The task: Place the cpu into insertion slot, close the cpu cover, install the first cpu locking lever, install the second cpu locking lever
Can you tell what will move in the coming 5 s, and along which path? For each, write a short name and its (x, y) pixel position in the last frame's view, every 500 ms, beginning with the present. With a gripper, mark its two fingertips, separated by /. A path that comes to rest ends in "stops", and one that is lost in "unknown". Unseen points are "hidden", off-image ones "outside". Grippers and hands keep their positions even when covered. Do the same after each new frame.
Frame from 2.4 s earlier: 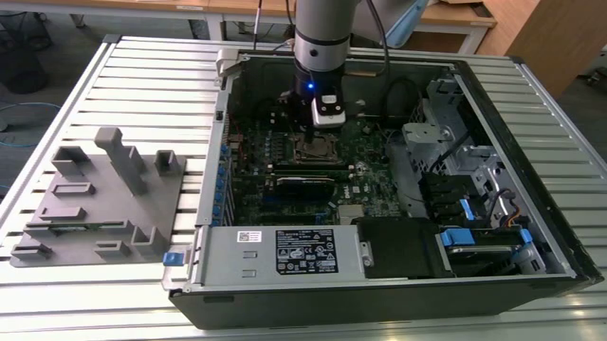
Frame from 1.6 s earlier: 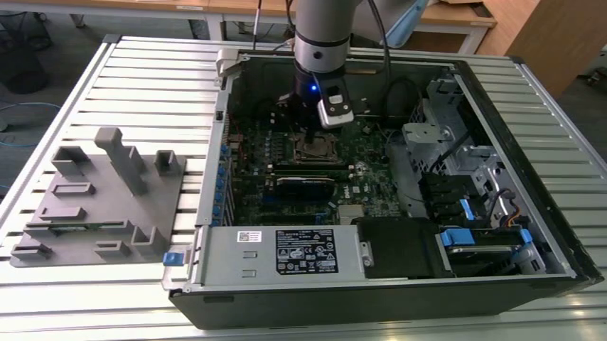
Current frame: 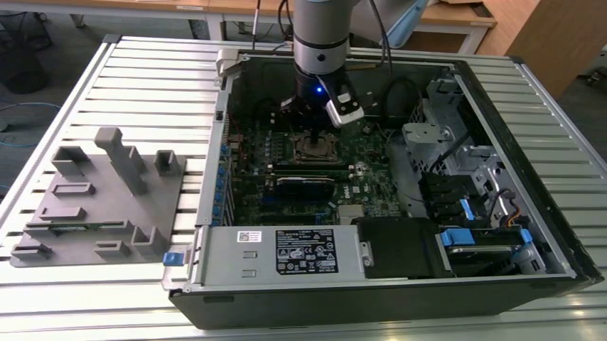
gripper: (315, 148)/(315, 148) (315, 148)/(314, 148) (315, 149)/(314, 149) (314, 150)/(313, 150) (309, 150)/(309, 150) (308, 151)/(307, 151) (304, 151)/(304, 151) stops

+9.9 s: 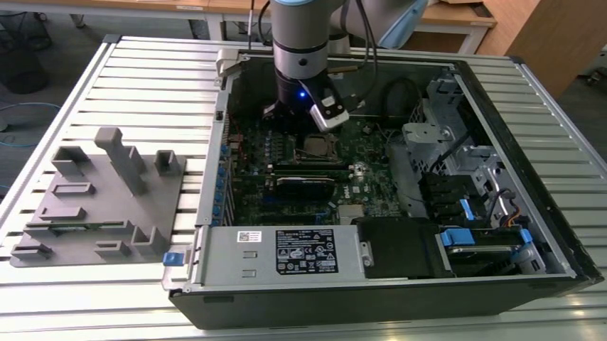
gripper: (301, 153)/(301, 153) (301, 152)/(301, 152) (304, 152)/(304, 152) (311, 152)/(311, 152) (316, 152)/(316, 152) stops

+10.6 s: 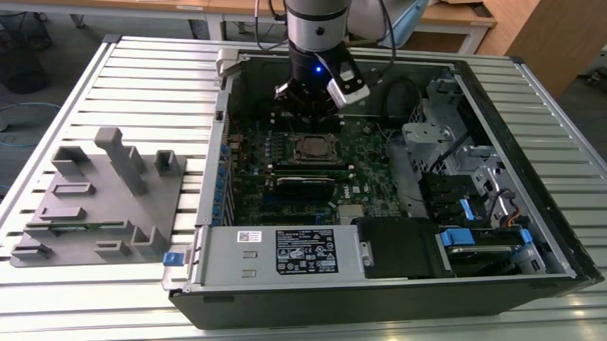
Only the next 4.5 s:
gripper: (314, 138)/(314, 138) (315, 133)/(314, 133) (315, 131)/(315, 131) (315, 131)/(315, 131) (311, 131)/(311, 131) (310, 131)/(309, 131) (310, 131)/(309, 131) (307, 131)/(307, 131) (301, 131)/(301, 131) (294, 131)/(294, 131)

